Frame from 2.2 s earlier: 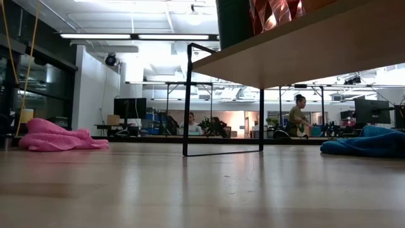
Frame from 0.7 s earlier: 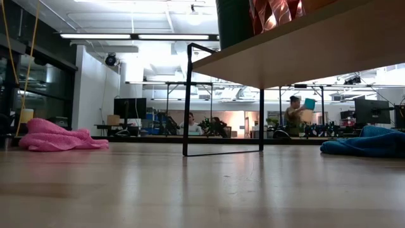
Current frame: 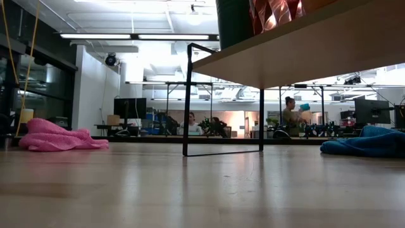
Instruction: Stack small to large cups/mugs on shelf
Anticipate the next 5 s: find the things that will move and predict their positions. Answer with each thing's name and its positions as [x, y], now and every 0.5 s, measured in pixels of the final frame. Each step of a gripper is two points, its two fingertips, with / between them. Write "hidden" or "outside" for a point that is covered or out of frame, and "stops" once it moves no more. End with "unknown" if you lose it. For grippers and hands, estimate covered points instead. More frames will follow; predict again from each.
robot's left gripper: outside outside outside outside outside outside outside outside outside outside [102, 6]/[102, 6]
robot's right gripper: outside [347, 6]/[347, 6] [340, 26]/[340, 26] outside outside outside outside outside outside outside outside

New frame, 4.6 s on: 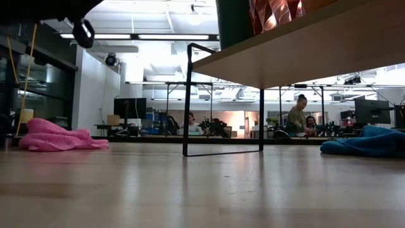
robot's left gripper: outside [101, 9]/[101, 9] [102, 40]/[102, 40] [98, 57]/[98, 56] stops
robot's right gripper: outside outside outside outside outside outside [330, 11]/[330, 11] [323, 39]/[323, 39] [326, 55]/[326, 55] [323, 62]/[323, 62] [323, 65]/[323, 65]

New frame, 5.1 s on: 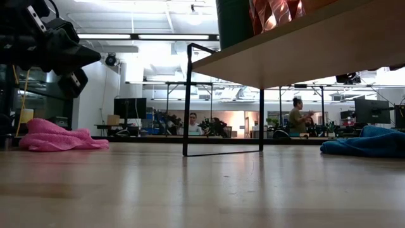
robot's left gripper: [99, 57]/[99, 57] [99, 57]/[99, 57] [94, 26]/[93, 25] [83, 36]/[82, 36] [85, 41]/[85, 41] stops

